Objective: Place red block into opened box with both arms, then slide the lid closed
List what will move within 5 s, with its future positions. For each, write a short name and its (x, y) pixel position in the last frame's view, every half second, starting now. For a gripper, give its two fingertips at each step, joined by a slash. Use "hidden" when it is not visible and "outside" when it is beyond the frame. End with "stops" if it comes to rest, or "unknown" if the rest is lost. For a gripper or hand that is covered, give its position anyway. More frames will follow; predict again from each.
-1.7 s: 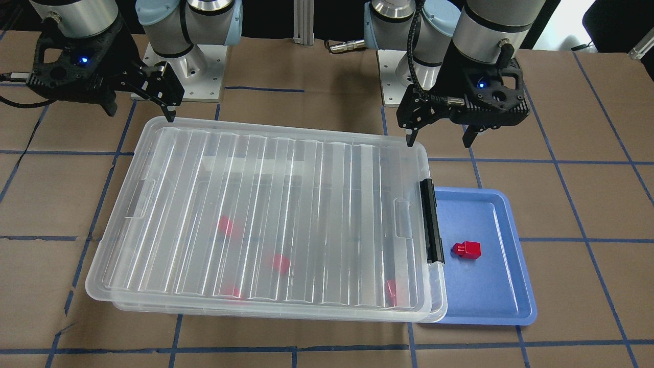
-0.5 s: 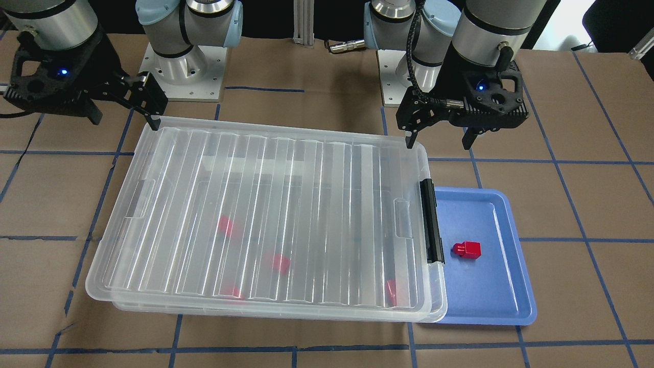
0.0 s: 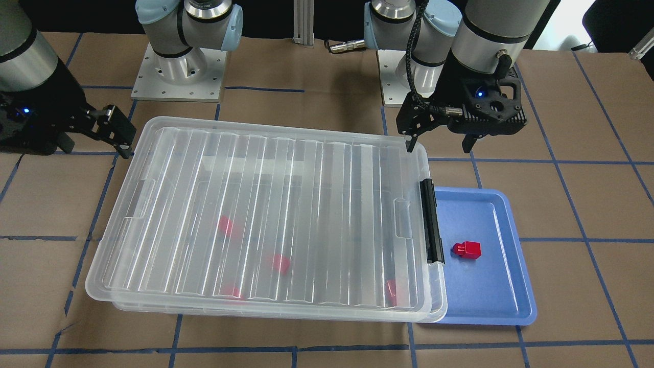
clear plastic lid: (272, 215) (272, 215) (272, 215) (270, 214) (267, 214) (264, 214) (257, 214) (244, 213) (229, 212) (213, 211) (197, 210)
robot's left gripper: (461, 151)/(409, 150) (459, 154)/(408, 152) (462, 148)/(410, 147) (461, 146)/(410, 145) (461, 142)/(409, 140) (466, 142)/(415, 141) (509, 159)/(459, 153) (536, 193)/(491, 170) (520, 233)/(488, 202) (493, 257)/(474, 223) (481, 263)/(465, 229)
robot's right gripper: (126, 161)/(73, 156) (130, 186)/(81, 180) (135, 184)/(91, 178) (140, 183)/(97, 176) (137, 182)/(94, 176) (131, 180)/(86, 176) (121, 179)/(75, 176) (109, 178)/(63, 176) (93, 177)/(46, 175) (73, 174)/(25, 172) (58, 172)/(9, 170)

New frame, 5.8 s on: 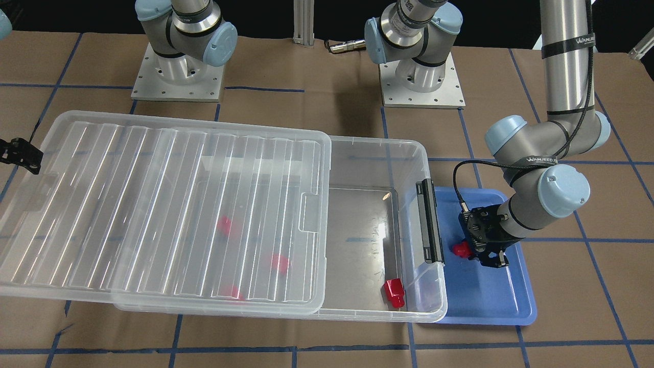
red block: (467, 249) (470, 233) (474, 217) (456, 206) (389, 207) (378, 218) (371, 230) (368, 236) stops
robot's left gripper: (472, 259)/(464, 240) (480, 253)/(474, 239) (486, 221)/(480, 206) (446, 198)/(440, 181) (395, 213)/(391, 197) (383, 226)/(380, 212) (376, 241)/(372, 227) (372, 242)/(369, 229) (373, 246)/(368, 226) (384, 242)/(373, 204) (411, 212)/(389, 174)
robot's right gripper: (36, 170)/outside (23, 165)/outside (21, 159)/outside (63, 141)/(5, 132) (141, 128)/(85, 121) (176, 124)/(121, 119) (174, 125)/(119, 121) stops

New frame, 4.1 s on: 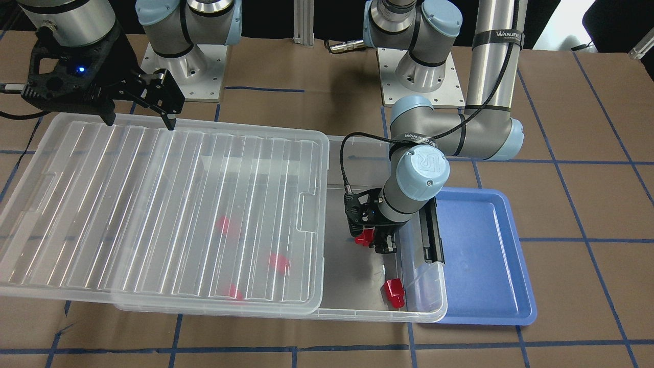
clear plastic lid: (169, 209) (169, 209) (169, 209) (169, 209) (169, 209) (169, 209) (169, 209) (171, 209) (174, 209) (177, 209) (193, 210)
robot's left gripper: (374, 247)/(368, 224) (386, 238)/(374, 200) (417, 208)/(393, 171) (458, 173)/(415, 149) (471, 151)/(422, 145) (467, 142)/(420, 144) stops
robot's right gripper: (170, 126)/(114, 121) (169, 126)/(114, 121) (169, 126)/(113, 121) (148, 132)/(92, 125) (57, 140)/(0, 134) outside outside (6, 170)/outside (22, 171)/outside (35, 171)/outside (52, 169)/(12, 167)

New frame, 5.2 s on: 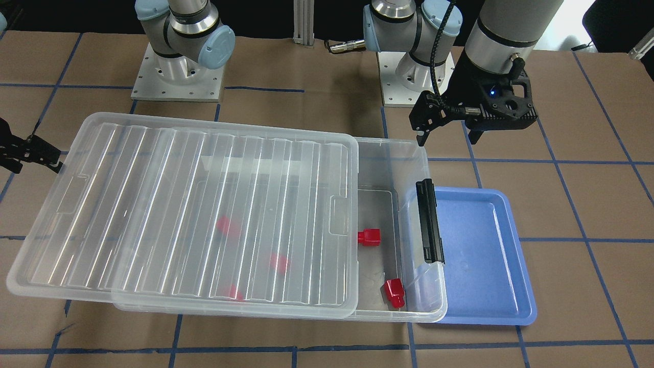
clear plastic lid: (201, 211) (213, 211) (224, 212) (229, 212) (235, 212) (238, 213) (241, 213) (245, 213) (255, 213) (265, 214) (273, 215)
robot's right gripper: (60, 170)/(20, 169) (73, 170)/(33, 171) (84, 170)/(43, 171) (101, 170)/(61, 172) (114, 168)/(75, 171) (130, 168)/(91, 172) (140, 167)/(103, 172) (154, 165)/(118, 171) (169, 163)/(134, 169) (173, 162)/(137, 170) (143, 165)/(100, 170)

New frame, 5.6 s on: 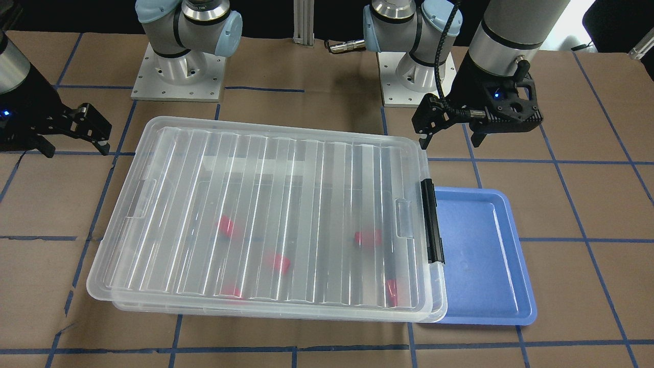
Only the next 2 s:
robot's right gripper: (106, 150)/(55, 152) (134, 130)/(80, 127) (170, 123)/(116, 120) (177, 119)/(124, 118) (177, 119)/(124, 118)

